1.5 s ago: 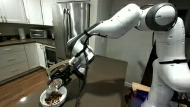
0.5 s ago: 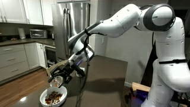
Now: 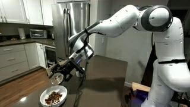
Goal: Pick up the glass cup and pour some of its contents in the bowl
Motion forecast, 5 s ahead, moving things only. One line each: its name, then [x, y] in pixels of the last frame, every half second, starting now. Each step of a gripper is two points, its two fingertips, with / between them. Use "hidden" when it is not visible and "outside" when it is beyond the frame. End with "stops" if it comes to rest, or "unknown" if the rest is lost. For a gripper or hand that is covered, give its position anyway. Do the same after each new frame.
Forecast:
clear glass cup: [57, 78] [58, 77] [60, 75] [61, 73] [62, 73] [63, 74] [64, 74] [67, 72] [69, 69] [72, 67] [77, 62]
gripper: [59, 85]/[50, 79] [58, 82]/[50, 76] [59, 80]/[51, 73] [62, 80]/[54, 73] [64, 79]/[56, 73] [64, 80]/[56, 74] [66, 81]/[58, 75] [69, 77]/[62, 72] [71, 74]/[65, 69] [73, 71]/[67, 66] [77, 67]/[72, 61]

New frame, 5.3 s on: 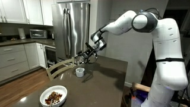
clear glass cup: [79, 60] [85, 60] [88, 60] [88, 60] [88, 61] [90, 63] [91, 65] [91, 68] stops
gripper: [79, 64]/[75, 59] [84, 62]/[81, 58] [87, 62]/[84, 57] [87, 62]/[84, 57] [87, 62]/[84, 58] [88, 64]/[86, 60] [90, 66]/[88, 62] [90, 68]/[88, 65] stops

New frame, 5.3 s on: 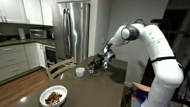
gripper: [90, 69]/[88, 66] [90, 69]/[87, 66] [90, 70]/[88, 66] [90, 69]/[88, 65] [91, 70]/[88, 66] [93, 69]/[89, 65] [95, 67]/[90, 63] [93, 62]/[88, 57] [91, 59]/[86, 54] [93, 60]/[87, 56] [93, 61]/[87, 56]

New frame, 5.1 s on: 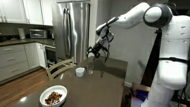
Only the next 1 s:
gripper: [93, 61]/[87, 57] [95, 61]/[89, 59] [95, 57]/[90, 58]

